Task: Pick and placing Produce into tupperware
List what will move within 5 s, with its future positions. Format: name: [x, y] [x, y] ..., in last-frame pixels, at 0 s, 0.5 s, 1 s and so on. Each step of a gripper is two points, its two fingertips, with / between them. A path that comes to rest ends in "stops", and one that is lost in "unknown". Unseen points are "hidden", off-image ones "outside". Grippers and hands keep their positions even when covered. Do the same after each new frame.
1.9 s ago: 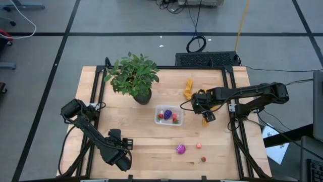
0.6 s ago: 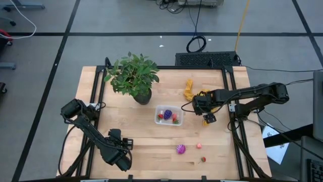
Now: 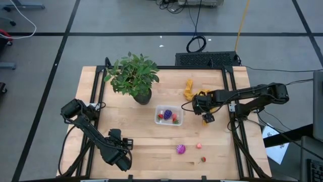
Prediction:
red toy fruit: hidden hidden hidden hidden hidden hidden [194, 109] [184, 111] [172, 114] [163, 115] [163, 115]
robot's right gripper: [201, 115]/[198, 106] [201, 114]/[198, 104] [201, 114]/[199, 105] [201, 113]/[199, 106] [201, 113]/[199, 106] [201, 113]/[199, 106] [196, 111]/[195, 104] [186, 117]/[184, 109] [177, 118]/[174, 111] [169, 119]/[165, 111] [164, 119]/[160, 111]

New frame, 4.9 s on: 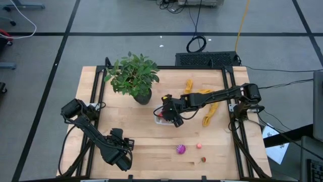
robot's right gripper: [166, 117]/[162, 110] [163, 120]/[159, 113] [165, 118]/[161, 111] [164, 116]/[161, 109] [164, 117]/[161, 110] [164, 117]/[161, 110] [164, 115]/[161, 106] [164, 117]/[160, 109] [183, 123]/[181, 113] [195, 133]/[195, 123] [200, 144]/[202, 136]

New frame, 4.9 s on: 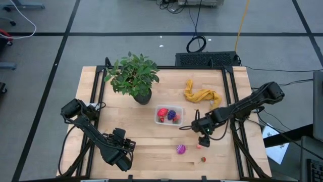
small pink toy peach: [199, 146] [199, 146] [199, 146] hidden hidden hidden hidden [199, 140] stops

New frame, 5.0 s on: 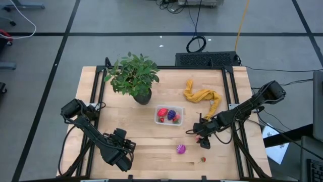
small pink toy peach: [198, 138] [198, 138] [198, 137] [198, 136] [194, 133] [187, 128] [176, 119] hidden hidden hidden hidden
robot's right gripper: [196, 142]/[196, 135] [198, 141]/[198, 134] [199, 142]/[200, 134] [200, 140]/[200, 135] [198, 137]/[199, 134] [185, 130]/[184, 127] [174, 121]/[174, 117] stops

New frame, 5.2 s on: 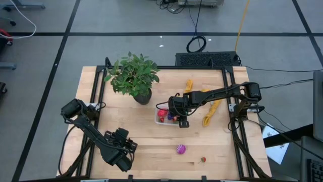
robot's right gripper: [176, 120]/[176, 116] [176, 120]/[175, 116] [176, 122]/[175, 115] [178, 123]/[177, 115] [193, 138]/[192, 130] [190, 142]/[190, 135] [186, 148]/[182, 140] [181, 141]/[177, 132] [184, 147]/[181, 139] [183, 149]/[181, 141] [184, 150]/[181, 142]

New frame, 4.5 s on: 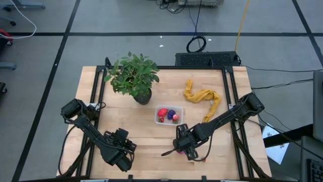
robot's right gripper: [183, 149]/[181, 141] [184, 150]/[181, 142] [184, 154]/[180, 145] [182, 155]/[178, 145] [183, 154]/[179, 144] [183, 155]/[179, 145] [182, 156]/[179, 146] [182, 156]/[179, 147] [181, 155]/[179, 148] [180, 155]/[178, 148] [173, 138]/[170, 131]

